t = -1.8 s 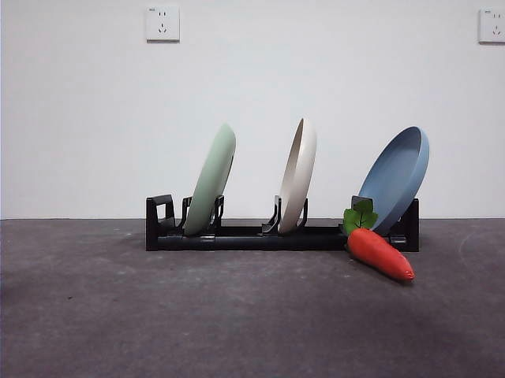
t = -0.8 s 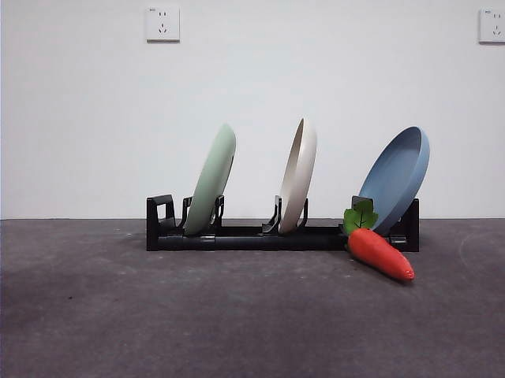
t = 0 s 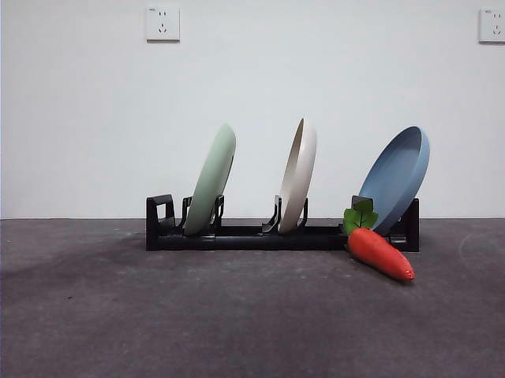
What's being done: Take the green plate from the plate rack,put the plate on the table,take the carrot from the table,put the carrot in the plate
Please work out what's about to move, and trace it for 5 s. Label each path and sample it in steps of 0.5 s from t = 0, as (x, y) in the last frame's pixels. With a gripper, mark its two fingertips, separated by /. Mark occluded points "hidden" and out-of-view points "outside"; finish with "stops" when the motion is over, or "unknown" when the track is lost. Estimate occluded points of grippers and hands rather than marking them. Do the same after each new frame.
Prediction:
green plate: (210, 180) (210, 180) (210, 180) (211, 178) (220, 145) (216, 93) (205, 112) (242, 226) (250, 273) stops
black plate rack: (282, 229) (282, 229) (282, 229) (282, 229) (289, 230) (293, 230) stops
blue plate: (393, 181) (393, 181) (393, 181) (393, 181) (399, 181) (403, 181) stops
left gripper: outside (193, 115)/(237, 102) (202, 152)/(242, 145) (219, 156)/(232, 156) (228, 113)/(234, 114) (226, 50)/(232, 52) (222, 84)/(226, 90) (251, 232)/(254, 243) (257, 290)/(257, 306) outside outside
right gripper: outside outside outside outside outside outside outside outside (471, 26)/(501, 48) (401, 136)/(449, 147) (341, 236)/(404, 238)

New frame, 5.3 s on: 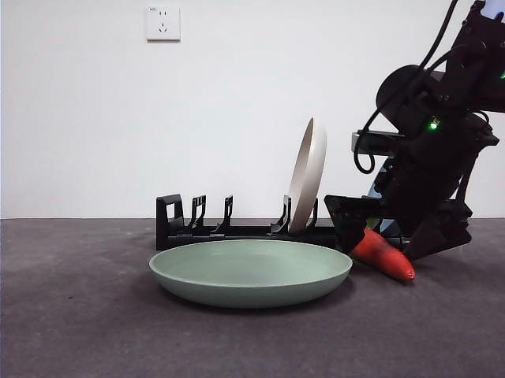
toy carrot with green leaves: (376, 245) (374, 235) (269, 192) (244, 249) (238, 251) stops
right gripper: (346, 254)/(406, 258) (361, 253)/(389, 246) (251, 214)/(283, 205) (228, 264)/(269, 259) (252, 182)/(320, 201) (365, 46)/(441, 98) outside outside outside outside outside

